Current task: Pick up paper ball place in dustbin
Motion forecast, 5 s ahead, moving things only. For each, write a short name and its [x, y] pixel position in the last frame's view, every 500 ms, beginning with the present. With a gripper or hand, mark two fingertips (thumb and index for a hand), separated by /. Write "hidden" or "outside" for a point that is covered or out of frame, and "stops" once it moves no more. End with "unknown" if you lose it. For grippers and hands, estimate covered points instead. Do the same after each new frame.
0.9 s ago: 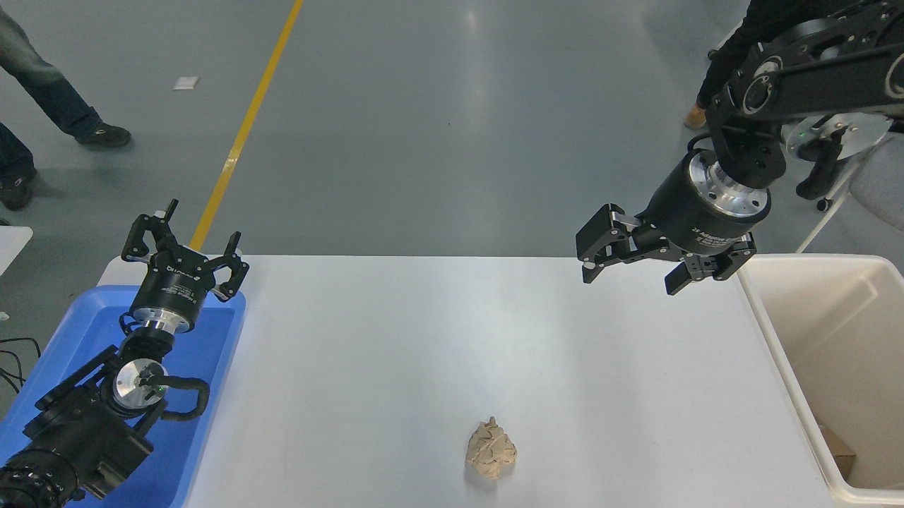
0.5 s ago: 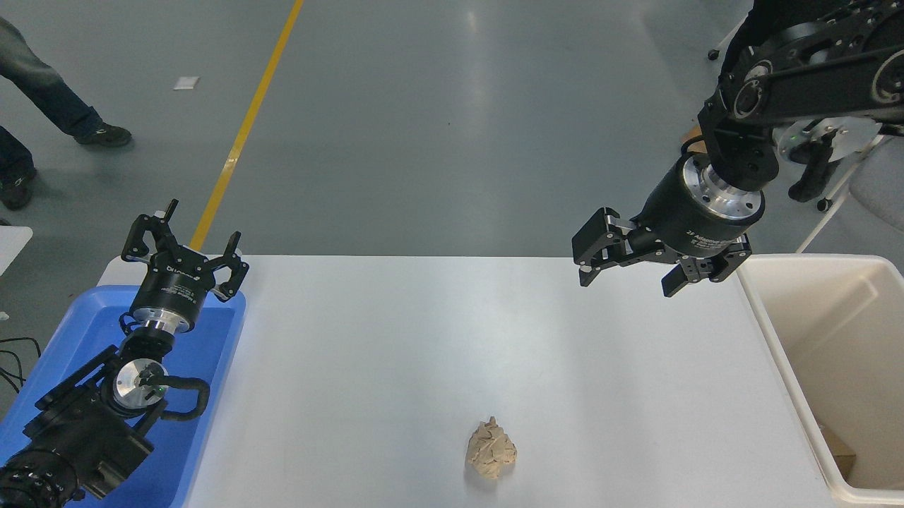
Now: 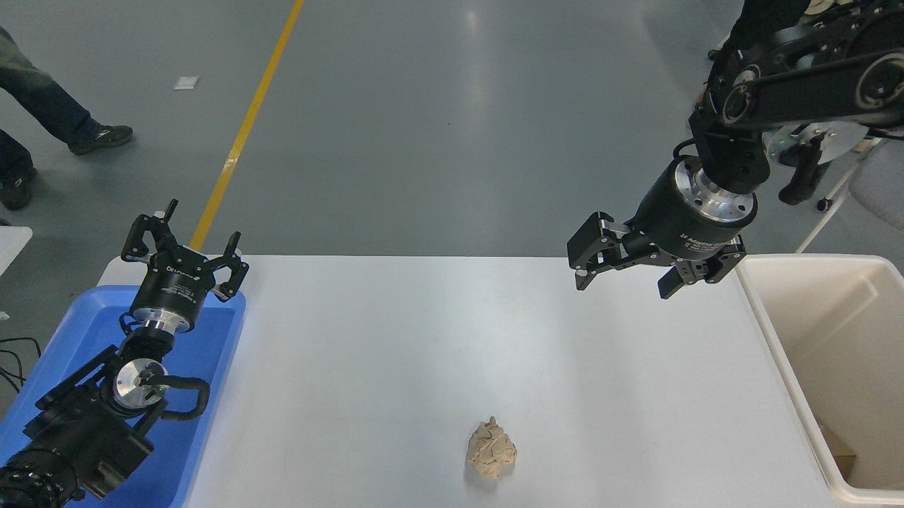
bystander's hand: outside outside outside outside outside outside outside outside outside [778, 24]/[763, 27] [760, 71]/[746, 77]
robot's right gripper: [583, 280]/[659, 288] [574, 282]/[649, 288] [575, 278]/[650, 285] [569, 275]/[644, 282] [536, 335]/[601, 341] [513, 373]/[572, 386] [497, 403]/[553, 423] [480, 413]/[533, 438] [476, 423]/[527, 451] [481, 437]/[508, 453] [490, 440]/[495, 442]

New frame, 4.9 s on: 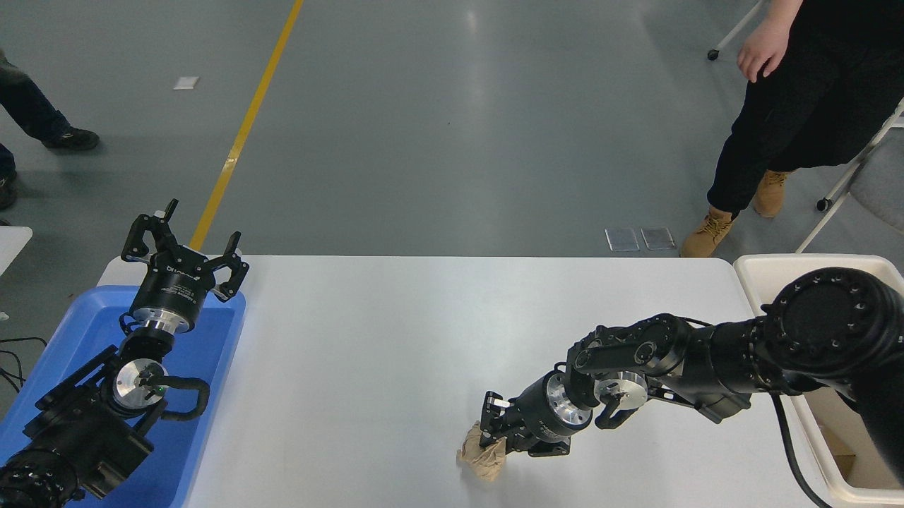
crumpled brown paper ball: [484, 452] [484, 388] [504, 304] [540, 217] [572, 180] [652, 162] [832, 184] [897, 274] [887, 332] [881, 365] hidden
bystander's hand: [766, 75]/[751, 80] [736, 57]/[725, 63] [719, 47]/[709, 52] outside outside outside outside outside outside outside outside
robot's right gripper: [492, 444]/[497, 447] [475, 401]/[480, 403] [521, 287]/[521, 287] [557, 196]/[557, 196] [567, 182]/[567, 182] [694, 146]/[694, 146] [861, 188]/[861, 188] outside outside [894, 331]/outside [880, 291]/outside

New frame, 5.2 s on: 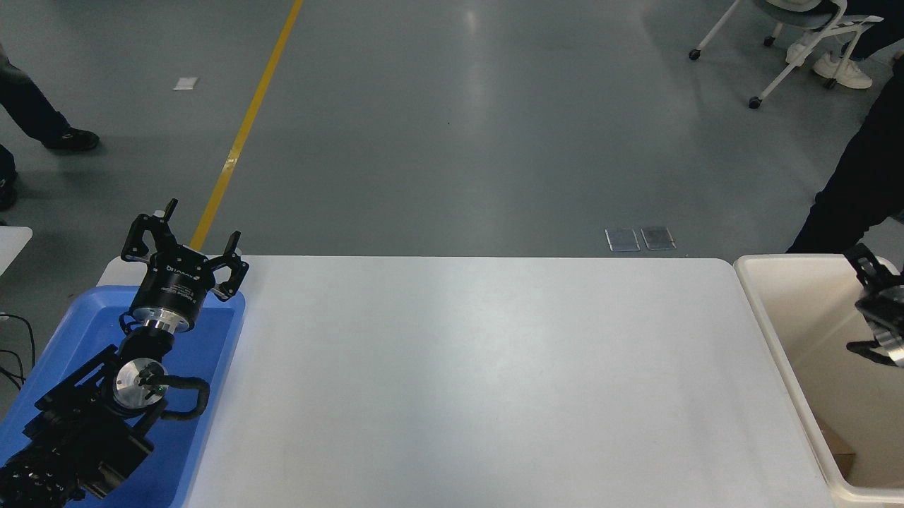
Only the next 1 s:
robot's right gripper: [860, 244]/[897, 294] [730, 163]/[777, 199] [648, 203]/[708, 228]

